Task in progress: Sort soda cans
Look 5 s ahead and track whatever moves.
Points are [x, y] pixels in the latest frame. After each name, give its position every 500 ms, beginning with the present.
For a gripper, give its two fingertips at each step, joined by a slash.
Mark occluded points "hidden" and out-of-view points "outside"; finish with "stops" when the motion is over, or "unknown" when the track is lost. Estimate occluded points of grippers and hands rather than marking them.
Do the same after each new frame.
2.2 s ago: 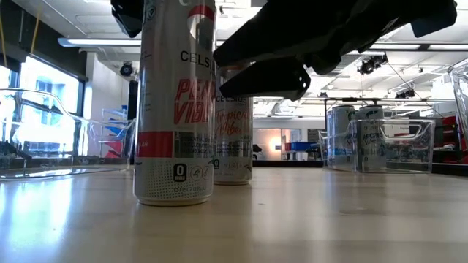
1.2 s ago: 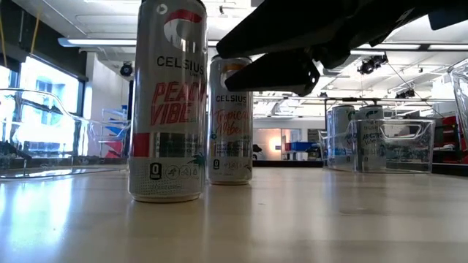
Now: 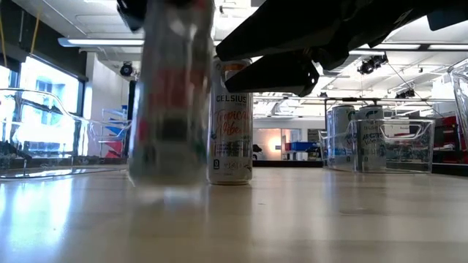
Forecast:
Celsius Peach Vibe can: [173, 84] [128, 53] [92, 57] [85, 98] [101, 112] [107, 122] [116, 126] [125, 127] [125, 129] [121, 129] [119, 129]
robot's left gripper: [190, 30]/outside [115, 4]/outside [90, 33]/[97, 28] [90, 74]/[95, 71] [108, 85]/[111, 80] [113, 102]/[117, 98] [126, 97]/[131, 94] [134, 103]/[139, 99] [133, 103]/[139, 98] [133, 97]/[140, 90] [127, 68]/[133, 60]
robot's right gripper: [220, 55]/[227, 86] [220, 56]/[227, 86] [220, 58]/[227, 87] [214, 63]/[224, 91] stops

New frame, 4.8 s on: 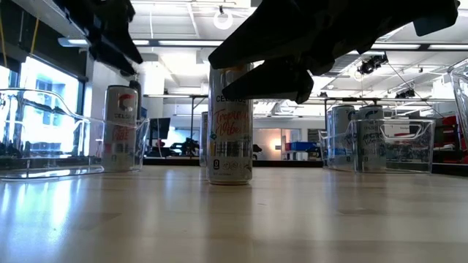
robot's left gripper: [135, 72]/[142, 63] [116, 47]/[110, 27] outside outside outside outside outside outside outside outside outside
robot's right gripper: [212, 64]/[224, 94] [212, 64]/[224, 93] [212, 64]/[223, 92] [205, 75]/[215, 97] [202, 83]/[212, 97] [196, 73]/[205, 89] stops

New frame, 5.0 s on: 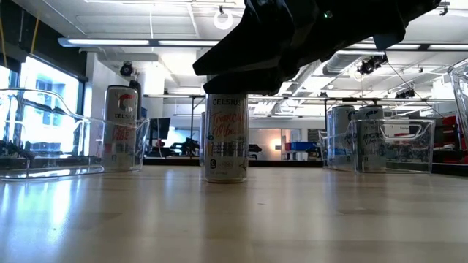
Celsius Peach Vibe can: hidden hidden [28, 72] [30, 74] [32, 77] [34, 79] [34, 79] [34, 79] [34, 79] [38, 64] [44, 45]
robot's left gripper: outside outside [76, 33]/outside [77, 46]/outside [60, 54]/outside outside [64, 14]/outside [81, 6]/outside [62, 18]/outside [55, 44]/outside [35, 37]/outside

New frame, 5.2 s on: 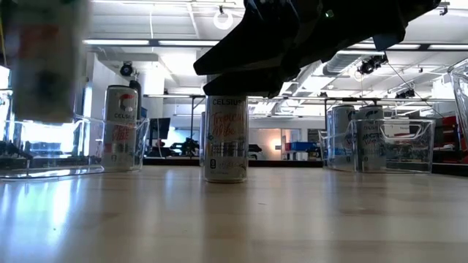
Celsius Peach Vibe can: [46, 38] [65, 30] [80, 32] [81, 74] [82, 117] [91, 130] stops
robot's left gripper: [80, 3]/outside outside [79, 10]/outside [75, 66]/[53, 65] [91, 91]/[76, 92] [102, 105]/[92, 107] [108, 104]/[99, 107] [124, 73]/[121, 72] [155, 44]/[153, 26] [181, 63]/[182, 49] [202, 120]/[213, 124]
robot's right gripper: [197, 70]/[205, 90] [198, 74]/[207, 93] [198, 73]/[206, 93] [197, 70]/[206, 93] [196, 69]/[207, 94] [196, 69]/[207, 94] [196, 69]/[207, 94] outside outside/[268, 4] [250, 84]/[262, 94] [230, 87]/[241, 98]

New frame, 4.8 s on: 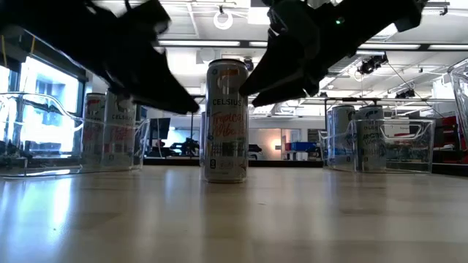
Celsius Tropical Vibe can: [227, 121] [221, 120] [220, 118] [216, 113] [211, 108] [212, 106] [215, 105] [213, 100] [207, 102] hidden hidden
robot's left gripper: [188, 113]/[198, 112] [218, 105]/[229, 106] [225, 101]/[234, 99] [229, 99]/[232, 93] [228, 93]/[223, 81] [227, 95]/[223, 81] [229, 92]/[227, 77] [227, 83]/[223, 70] [222, 88]/[216, 76] [216, 70]/[197, 46] [166, 70]/[143, 46]
robot's right gripper: [239, 93]/[252, 104] [220, 71]/[231, 87] [221, 66]/[229, 82] [225, 40]/[230, 54] [205, 32]/[209, 56] [203, 36]/[208, 59] [200, 39]/[205, 61] [211, 22]/[214, 47] [192, 37]/[200, 61] outside/[233, 22] outside

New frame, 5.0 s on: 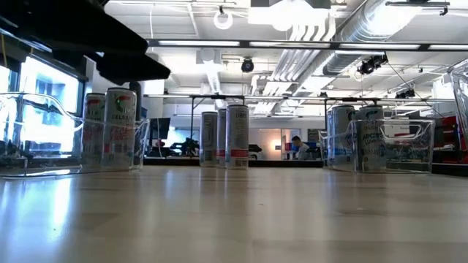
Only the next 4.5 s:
robot's left gripper: [166, 70]/[143, 46] [165, 64]/[145, 34] [167, 63]/[151, 34] [167, 64]/[152, 35] [168, 64]/[154, 36] [168, 64]/[154, 36] [170, 60]/[163, 32] [207, 54]/[215, 38] [194, 97]/[203, 90] [203, 75]/[210, 70]
robot's right gripper: outside outside outside outside outside outside outside outside/[270, 11] [249, 86]/[259, 85] [241, 89]/[252, 94]

